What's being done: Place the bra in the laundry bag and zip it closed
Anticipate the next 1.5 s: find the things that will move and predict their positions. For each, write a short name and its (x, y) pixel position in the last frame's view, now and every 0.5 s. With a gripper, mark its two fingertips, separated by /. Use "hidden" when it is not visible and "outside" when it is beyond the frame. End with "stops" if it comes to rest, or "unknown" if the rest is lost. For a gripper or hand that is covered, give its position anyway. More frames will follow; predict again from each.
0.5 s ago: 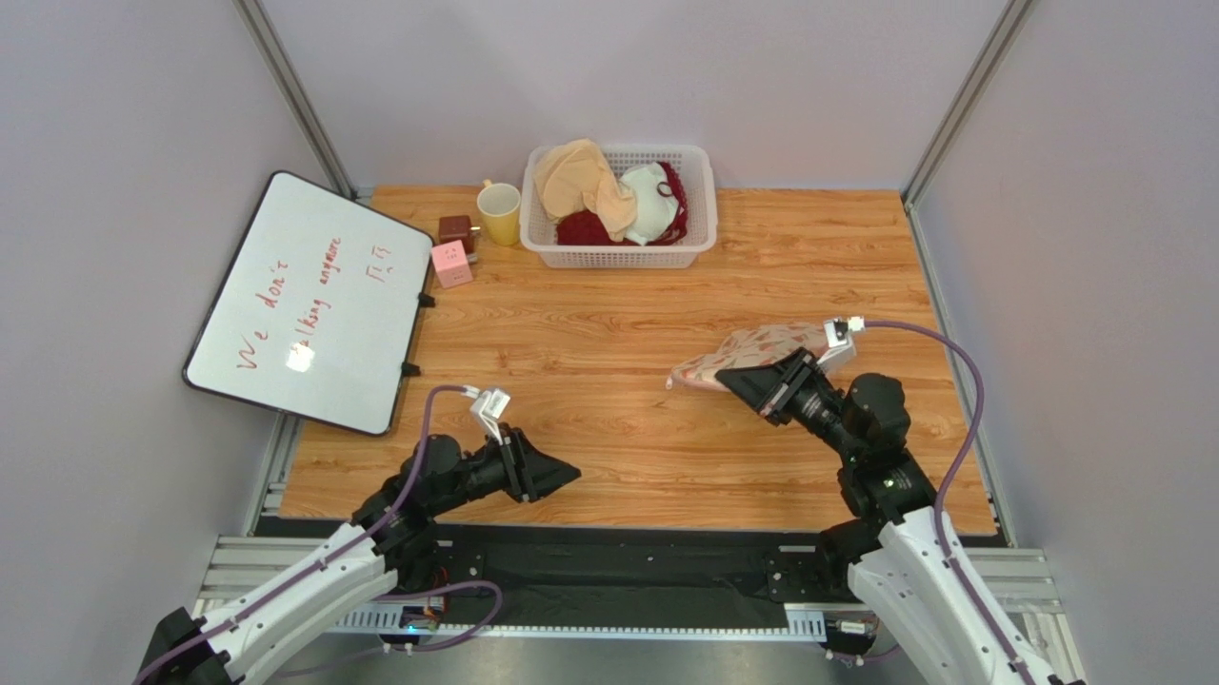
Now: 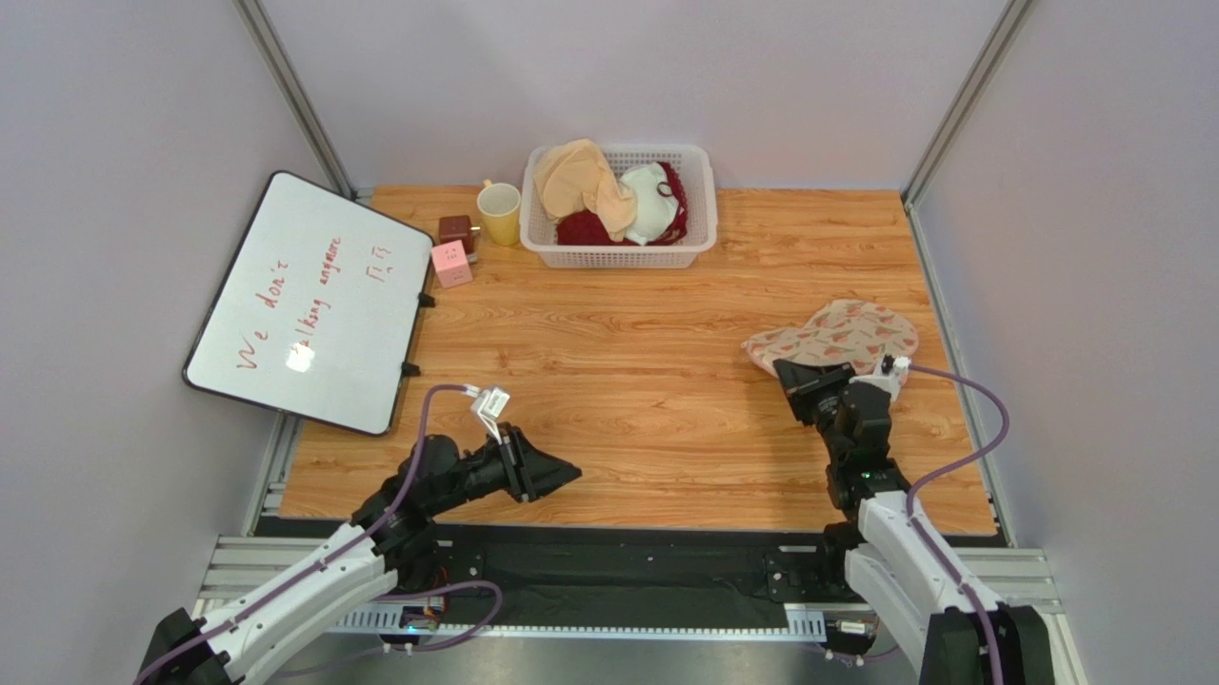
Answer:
floral mesh laundry bag: (838, 339) (814, 303) stops
robot's right gripper: (777, 364)/(777, 365) (754, 310)/(762, 334) (674, 381)/(710, 400) (691, 434)/(701, 433)

